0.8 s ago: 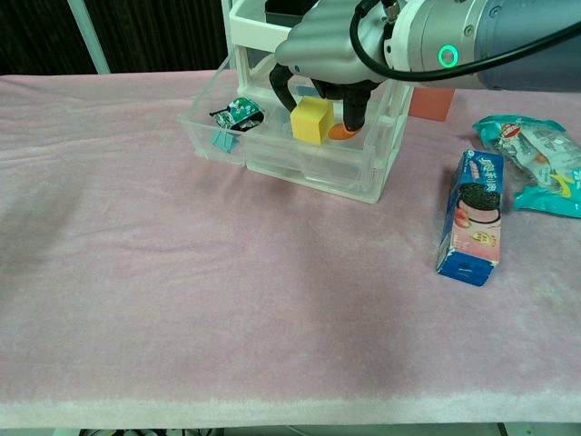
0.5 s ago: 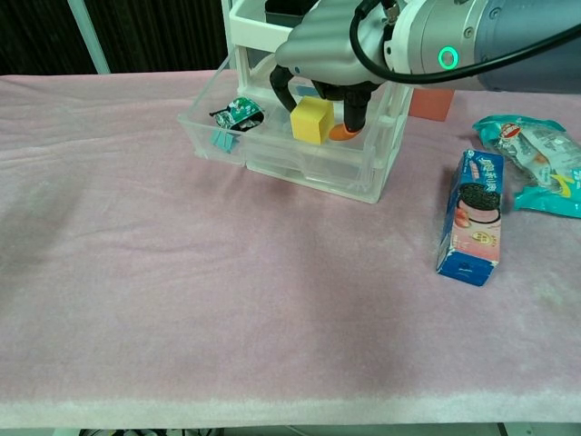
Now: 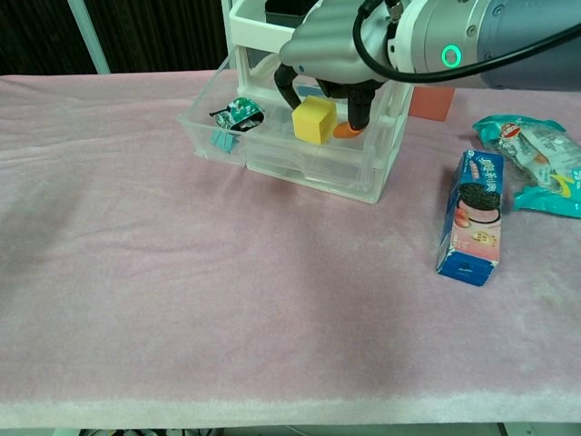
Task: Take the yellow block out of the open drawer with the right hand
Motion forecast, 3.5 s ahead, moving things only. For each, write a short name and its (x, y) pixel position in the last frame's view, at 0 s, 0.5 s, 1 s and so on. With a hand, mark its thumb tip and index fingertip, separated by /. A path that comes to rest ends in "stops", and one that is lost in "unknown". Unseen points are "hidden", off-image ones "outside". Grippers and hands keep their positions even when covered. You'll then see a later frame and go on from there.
yellow block: (314, 120) (315, 120) (314, 119) (316, 55) hidden hidden hidden (579, 270)
five-fingered robot hand: (336, 132)/(301, 111) (330, 129)/(301, 112) (325, 124)/(300, 111) (328, 61)/(300, 42) outside outside outside (579, 243)/(567, 188)

